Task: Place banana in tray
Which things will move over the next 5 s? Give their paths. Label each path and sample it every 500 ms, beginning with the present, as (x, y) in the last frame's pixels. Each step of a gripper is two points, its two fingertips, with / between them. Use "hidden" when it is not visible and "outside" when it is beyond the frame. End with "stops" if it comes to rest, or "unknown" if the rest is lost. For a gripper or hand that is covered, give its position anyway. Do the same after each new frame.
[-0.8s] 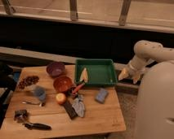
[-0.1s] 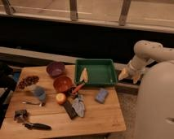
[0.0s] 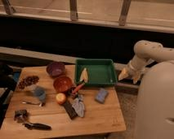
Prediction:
robot's right gripper: (120, 79)/(136, 82) (120, 79)/(136, 82) (120, 79)/(135, 82) (114, 74)/(129, 77) (101, 65)/(116, 66) (95, 63)/(109, 63) (90, 63)/(104, 64) (81, 66)/(93, 67) (79, 68)/(92, 68) (81, 70)/(93, 70) (83, 75)/(95, 75)

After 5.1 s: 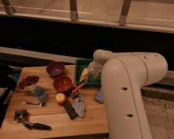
peeled yellow banana: (84, 75) (84, 75) (84, 75) (85, 75) (88, 74) (92, 71) (94, 69) (94, 65) (93, 68) (91, 72) (90, 76)
robot's right gripper: (83, 76)/(95, 76) (82, 76)/(93, 77) (82, 78)/(90, 79) (85, 79)/(86, 79) (89, 74)/(90, 74) (94, 69)/(95, 69) (95, 67)/(96, 67) (96, 63)/(97, 63) (95, 64)/(96, 64) (92, 69)/(95, 69) (86, 70)/(96, 73)

